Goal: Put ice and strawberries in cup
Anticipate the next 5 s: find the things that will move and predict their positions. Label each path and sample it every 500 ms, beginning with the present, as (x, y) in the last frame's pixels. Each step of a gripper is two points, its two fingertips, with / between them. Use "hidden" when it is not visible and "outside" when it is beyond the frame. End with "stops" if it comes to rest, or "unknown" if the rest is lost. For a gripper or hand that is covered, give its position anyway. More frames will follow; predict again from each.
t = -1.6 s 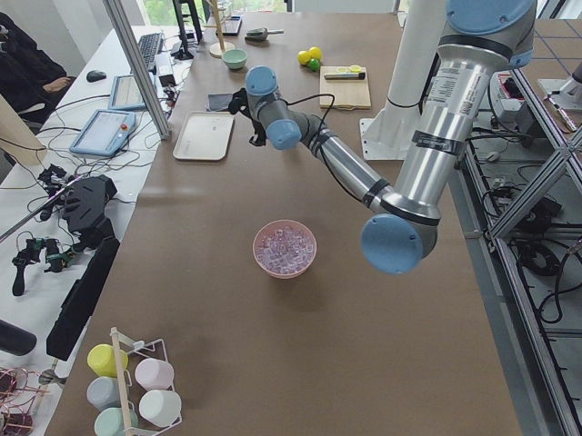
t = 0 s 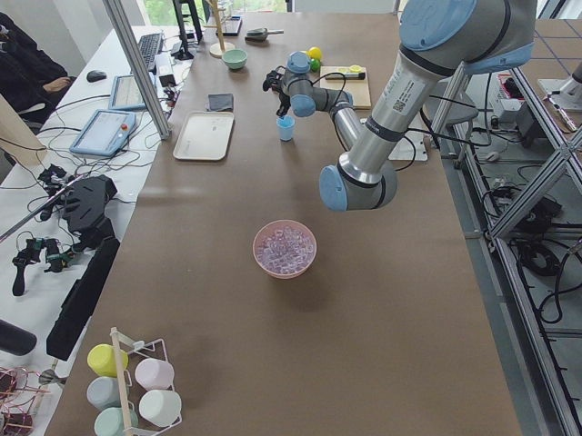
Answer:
robot's left gripper: (281, 119)/(284, 115) (279, 120)/(283, 114) (273, 122)/(282, 107) (260, 144)/(270, 127) (247, 181)/(260, 160) (247, 191)/(259, 168) (247, 200)/(261, 178) stops
robot's right gripper: (287, 4)/outside (288, 5)/outside (286, 5)/outside (270, 13)/(267, 7) (267, 52)/(264, 44) (271, 77)/(268, 68) (274, 86)/(271, 77) (274, 88)/(271, 79) (275, 89)/(272, 81) (274, 91)/(272, 84) (273, 90)/(272, 86)

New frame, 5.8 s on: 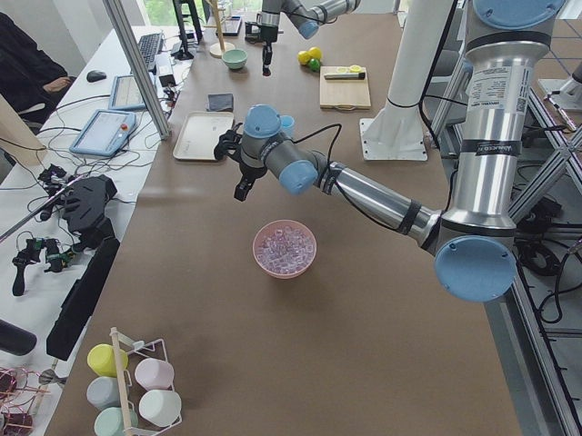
red strawberry: (266, 73) (277, 95) (285, 111) hidden hidden hidden hidden hidden hidden hidden hidden
robot's left gripper: (242, 198)/(256, 176) (240, 201)/(254, 179) (239, 204)/(252, 181) (236, 203)/(249, 181) (235, 204)/(249, 182) (230, 213)/(242, 189) (215, 259)/(226, 232) (215, 302)/(225, 272) (217, 312)/(227, 281) (217, 317)/(227, 284) (217, 319)/(226, 286)
robot's right gripper: (266, 76)/(265, 74) (279, 105)/(278, 103) (283, 115)/(282, 112) (282, 116)/(282, 113) (272, 106)/(271, 97) (258, 67)/(256, 57) (272, 23)/(269, 15) (291, 7)/outside (296, 5)/outside stops

